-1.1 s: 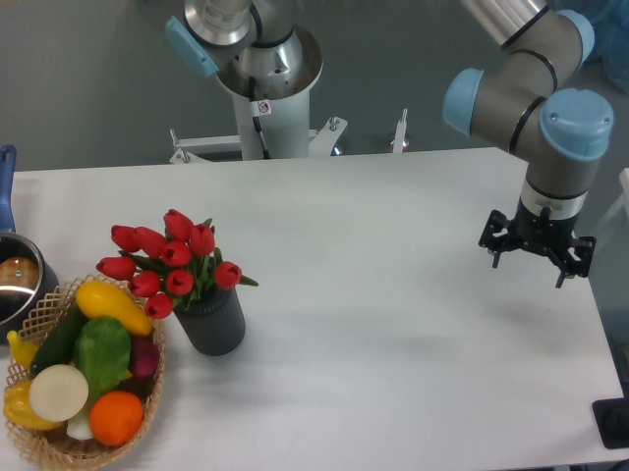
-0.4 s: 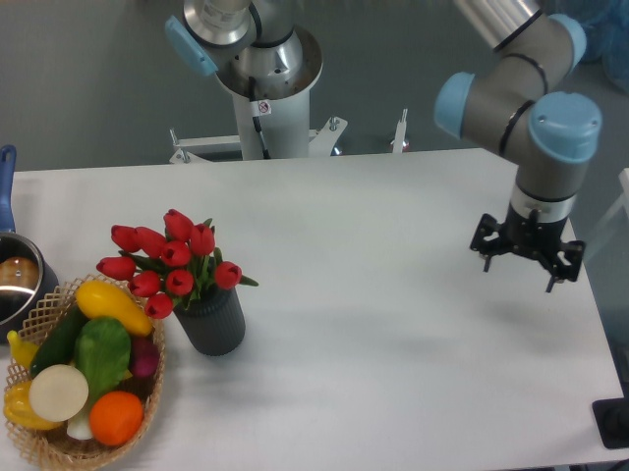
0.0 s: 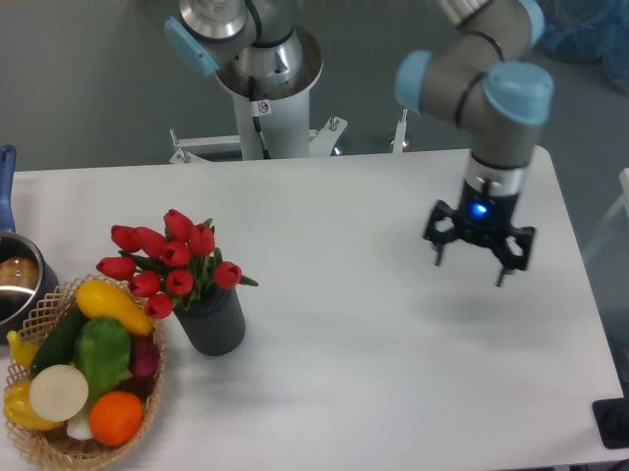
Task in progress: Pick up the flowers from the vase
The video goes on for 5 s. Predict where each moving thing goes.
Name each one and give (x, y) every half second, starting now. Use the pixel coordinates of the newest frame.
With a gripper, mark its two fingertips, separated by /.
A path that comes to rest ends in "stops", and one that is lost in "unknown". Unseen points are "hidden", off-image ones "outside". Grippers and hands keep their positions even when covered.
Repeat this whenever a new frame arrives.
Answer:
red tulip bouquet: (176, 268) (176, 268) (176, 268) (176, 268) (176, 268) (176, 268) (176, 268) (174, 267) (168, 278) (170, 266) (172, 254)
dark ribbed vase: (208, 310) (208, 310) (208, 310) (208, 310) (208, 310) (208, 310) (208, 310) (208, 310) (204, 308) (210, 302) (216, 297)
gripper: (497, 281)/(442, 263) (394, 263)/(344, 236) (345, 253)/(297, 224) (281, 270)/(238, 231) (251, 284)/(211, 240) (223, 288)/(187, 239) (216, 292)/(181, 243) (207, 288)/(182, 254) (198, 277)/(189, 265) (206, 261)/(199, 254) (209, 255)/(202, 247)

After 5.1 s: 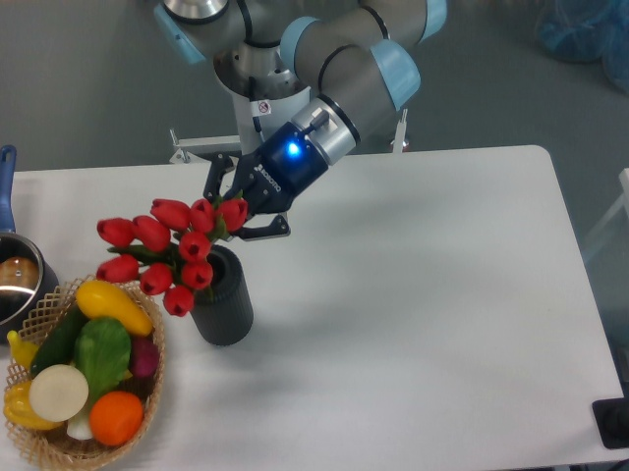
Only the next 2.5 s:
red tulip bouquet: (172, 251) (187, 215) (209, 177) (268, 181) (367, 251) (431, 275)
gripper: (203, 247)/(197, 240) (205, 216)/(198, 208) (233, 184)/(226, 175) (285, 176)/(276, 169) (389, 240)/(379, 236) (451, 252)/(445, 250)

